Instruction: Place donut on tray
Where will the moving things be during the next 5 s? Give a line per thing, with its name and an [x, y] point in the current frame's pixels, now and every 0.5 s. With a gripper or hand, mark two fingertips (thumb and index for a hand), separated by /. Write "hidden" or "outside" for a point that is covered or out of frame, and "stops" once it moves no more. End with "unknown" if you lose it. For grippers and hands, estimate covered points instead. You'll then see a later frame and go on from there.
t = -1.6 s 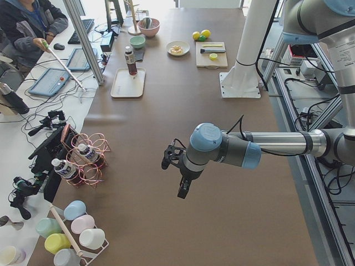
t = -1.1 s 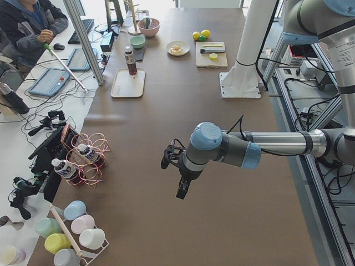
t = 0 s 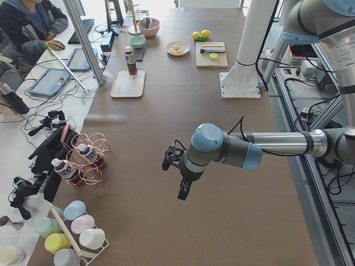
glazed yellow donut: [176, 50] [176, 50] [176, 50] [176, 50] [176, 50] [176, 50] [176, 50] [176, 50] [174, 50] [172, 51] [169, 51]
right gripper (near arm): [179, 198]/[184, 200] [179, 198]/[184, 200] [179, 198]/[184, 200] [179, 198]/[184, 200] [179, 199]/[184, 200] [179, 199]/[184, 201] [179, 200]/[184, 201] [179, 200]/[184, 202] [176, 190]/[180, 192] [172, 177]/[176, 179] [168, 165]/[172, 166]
left gripper (far arm): outside outside outside [175, 12]/[176, 10] [173, 21]/[174, 20] [172, 29]/[173, 28] [173, 36]/[175, 34] [175, 42]/[176, 40] [174, 44]/[175, 42] [172, 43]/[173, 42] [171, 43]/[172, 42]

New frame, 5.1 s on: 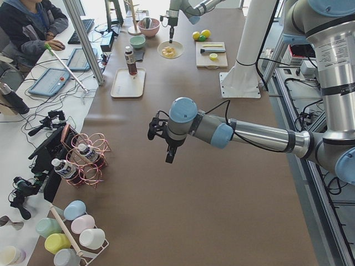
cream round plate: [170, 49] [169, 52] [169, 55] [170, 58] [173, 59] [177, 58] [178, 58] [179, 59] [178, 59] [178, 59] [172, 62]
glazed yellow donut: [169, 52] [167, 54] [167, 56] [169, 59] [171, 60] [174, 59] [175, 59] [176, 60] [176, 60] [175, 60] [170, 62]
right gripper (near arm): [167, 162]/[171, 163] [169, 119]/[172, 120] [174, 92]/[177, 92] [178, 79]/[181, 79] [179, 74]/[182, 74] [179, 72]/[182, 72] [179, 71]/[183, 70] [181, 70]/[184, 69] [181, 69]/[185, 68] [181, 68]/[185, 67] [176, 71]/[180, 70]
left gripper (far arm): [170, 43]/[171, 42] [169, 46]/[171, 44] [171, 49]/[172, 47] [173, 51]/[174, 49] [177, 52]/[178, 50] [180, 51]/[181, 50] [182, 51]/[183, 50] [182, 51]/[183, 50] [182, 51]/[183, 49] [181, 51]/[183, 49] [180, 49]/[181, 46]

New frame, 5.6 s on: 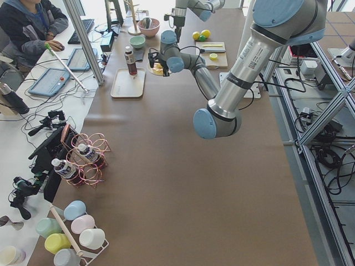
cream round plate: [160, 66] [145, 74] [130, 82] [124, 84] stops
glazed yellow donut: [159, 68] [144, 76] [129, 85] [124, 87] stops
right gripper (near arm): [164, 76]/[169, 75] [150, 84]/[155, 83] [136, 91]/[141, 90] [131, 93]/[136, 93] [133, 92]/[138, 91] [136, 96]/[140, 96] [136, 108]/[140, 110] [139, 131]/[144, 134] [148, 160]/[152, 163] [156, 185]/[160, 188] [158, 184]/[163, 186]
left gripper (far arm): [177, 43]/[179, 42] [177, 44]/[179, 42] [177, 45]/[179, 43] [177, 45]/[178, 44] [176, 45]/[178, 44] [172, 41]/[173, 40] [167, 32]/[168, 31] outside outside outside [178, 6]/[179, 4]
human hand on the left: [58, 43]/[64, 47] [58, 43]/[64, 47] [58, 43]/[64, 47] [48, 28]/[54, 30] [32, 4]/[37, 1] [32, 2]/[37, 0] [33, 7]/[37, 5] [33, 9]/[37, 8] [31, 7]/[36, 4] [31, 9]/[35, 5] [38, 29]/[42, 31]

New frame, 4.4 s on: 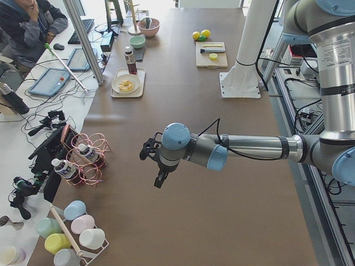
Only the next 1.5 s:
human hand on the left: [30, 6]/[34, 2] [37, 26]/[41, 27] [43, 41]/[47, 44] [47, 44]/[50, 48]

